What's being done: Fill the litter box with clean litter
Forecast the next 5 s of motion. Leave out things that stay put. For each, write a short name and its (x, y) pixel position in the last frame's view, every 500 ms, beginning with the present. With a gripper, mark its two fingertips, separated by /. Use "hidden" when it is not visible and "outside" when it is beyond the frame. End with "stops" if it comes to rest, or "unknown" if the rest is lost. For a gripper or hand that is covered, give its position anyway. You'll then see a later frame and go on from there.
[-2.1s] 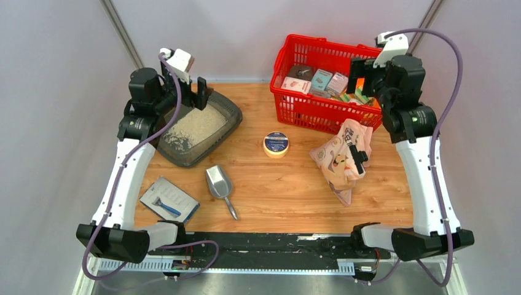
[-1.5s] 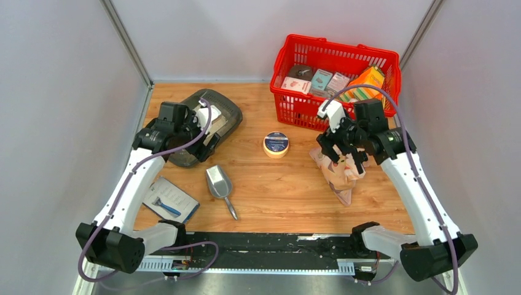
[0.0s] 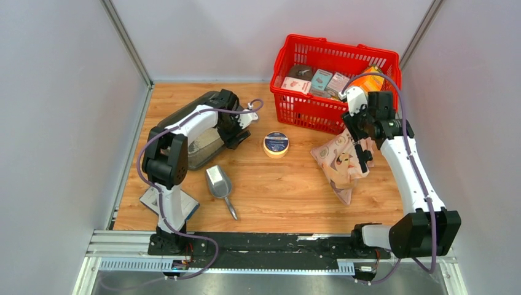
dark grey litter box: (195, 130) (210, 138) (213, 139) stops
pink cat litter bag: (343, 162) (343, 163) (342, 165) (331, 169) (298, 179) (276, 177) (269, 170) (269, 171) (267, 173) (264, 173) (263, 173)
black bag clip: (362, 157) (362, 157) (360, 158) (349, 162) (320, 169) (292, 160) (282, 154) (280, 155) (279, 155) (275, 154) (273, 152)
robot's left gripper: (230, 137)/(236, 149) (235, 155)/(234, 168) (238, 135)/(239, 153) (229, 141)/(234, 160) (212, 149)/(221, 166) (209, 151)/(220, 168) (224, 154)/(231, 175) (258, 141)/(257, 161) (253, 165)/(253, 165) (246, 162)/(246, 162) (246, 161)/(246, 161)
robot's right gripper: (352, 131)/(363, 125) (347, 143)/(361, 134) (347, 153)/(360, 146) (330, 155)/(331, 154) (296, 174)/(296, 173) (272, 165)/(272, 164) (270, 164)/(266, 147) (298, 157)/(303, 136) (293, 153)/(299, 134) (283, 149)/(282, 127) (272, 149)/(270, 140)

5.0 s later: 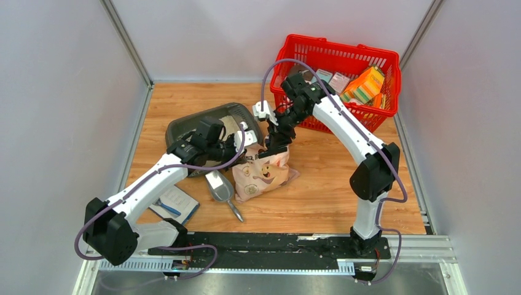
black bag clip: (273, 152) (272, 150) (272, 150) (283, 141) (300, 153) (327, 198) (325, 202) stops
robot's left gripper: (245, 161)/(245, 161) (245, 160)/(245, 160) (245, 161)/(245, 161) (245, 160)/(245, 160) (245, 160)/(245, 160) (246, 161)/(246, 161) (248, 149)/(252, 158) (233, 129)/(241, 136) (236, 136)/(244, 142) (234, 140)/(242, 145) (229, 128)/(238, 134)
robot's right gripper: (272, 147)/(270, 142) (275, 147)/(272, 135) (272, 148)/(269, 137) (270, 143)/(270, 143) (310, 141)/(310, 140) (328, 194)/(328, 193) (325, 190)/(334, 180) (314, 150)/(327, 137) (311, 140)/(324, 128) (306, 136)/(317, 122) (304, 138)/(317, 124)

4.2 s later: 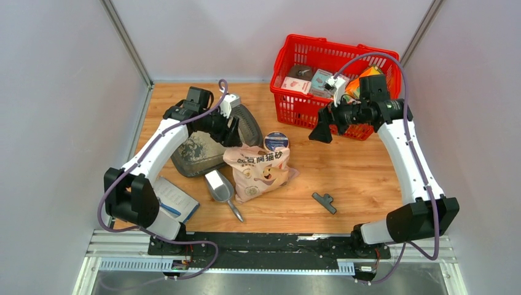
robot's left gripper: (234, 139)/(242, 145) (233, 131)/(241, 137) (233, 137)/(242, 142) (244, 143)/(244, 143) (243, 140)/(243, 140) (241, 140)/(241, 140) (229, 120)/(236, 137) (246, 129)/(249, 147) (249, 138)/(249, 138) (246, 144)/(246, 144) (247, 144)/(247, 144)
robot's right gripper: (309, 137)/(322, 123) (304, 137)/(316, 123) (304, 137)/(316, 123) (304, 141)/(316, 127) (273, 151)/(278, 133) (264, 141)/(264, 139) (259, 136)/(259, 136) (258, 133)/(258, 133) (261, 133)/(261, 129) (280, 128)/(294, 114) (277, 145)/(294, 133)

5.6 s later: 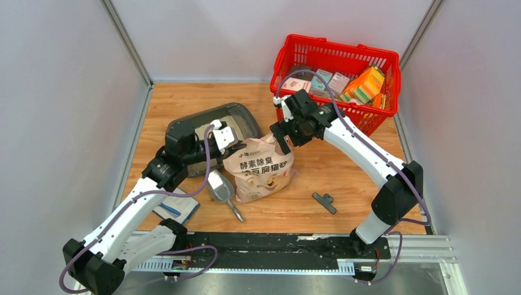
pink cat litter bag: (260, 167) (260, 167) (262, 167) (268, 161) (270, 157) (271, 157) (270, 154) (267, 147) stops
robot's left gripper: (247, 145)/(247, 145) (247, 145)/(247, 145) (251, 144)/(251, 144) (253, 135)/(253, 135) (257, 134)/(257, 134) (256, 133)/(256, 133) (256, 128)/(256, 128) (238, 114)/(244, 130) (228, 186)/(225, 195) (235, 184)/(230, 189) (234, 183)/(229, 186)
robot's right gripper: (284, 150)/(305, 138) (291, 146)/(309, 136) (289, 149)/(296, 145) (300, 139)/(300, 139) (292, 139)/(308, 131) (293, 134)/(309, 127) (299, 126)/(316, 120) (294, 109)/(316, 98) (302, 118)/(323, 105) (302, 121)/(324, 108) (312, 122)/(334, 110)

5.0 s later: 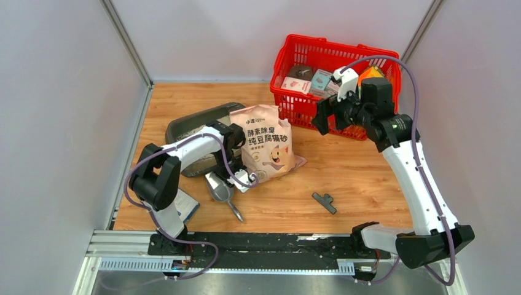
metal scoop: (222, 192) (222, 194) (231, 184) (246, 147) (259, 121) (263, 117) (263, 118) (264, 118) (265, 118) (274, 113) (303, 93)
robot's left gripper: (234, 183)/(228, 187) (229, 193)/(229, 193) (241, 180)/(241, 180) (246, 132)/(246, 132) (251, 109)/(251, 109) (257, 105)/(257, 105) (258, 106)/(258, 106) (259, 107)/(259, 107) (260, 108)/(260, 108) (252, 95)/(259, 111) (252, 101)/(258, 116)
robot's right gripper: (312, 122)/(334, 110) (308, 124)/(329, 112) (308, 122)/(328, 110) (300, 105)/(318, 91) (284, 105)/(290, 101) (276, 110)/(283, 106) (274, 109)/(281, 105) (275, 107)/(280, 105) (276, 107)/(280, 105) (288, 97)/(290, 95) (315, 84)/(319, 83)

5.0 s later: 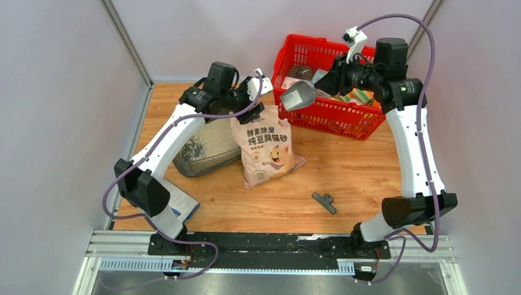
pink cat litter bag: (266, 146) (266, 147) (265, 156) (260, 159) (253, 164) (253, 165) (253, 164) (252, 167) (248, 169) (243, 171) (241, 169)
metal scoop: (304, 92) (306, 97) (295, 112) (289, 124) (276, 134) (272, 140) (270, 144) (266, 146) (265, 146) (267, 143) (266, 139)
robot's left gripper: (254, 102)/(259, 116) (258, 116)/(258, 117) (252, 136)/(252, 136) (247, 141)/(247, 141) (241, 147)/(241, 147) (243, 146)/(243, 146) (246, 144)/(246, 144) (247, 143)/(247, 143) (242, 148)/(242, 148) (228, 153)/(228, 153) (225, 151)/(225, 151)
robot's right gripper: (316, 85)/(319, 83) (316, 88)/(320, 87) (302, 103)/(307, 101) (292, 117)/(297, 115) (273, 129)/(277, 126) (273, 139)/(277, 136) (274, 143)/(278, 141) (268, 146)/(272, 144) (269, 143)/(271, 144) (276, 133)/(278, 135) (275, 127)/(277, 128)

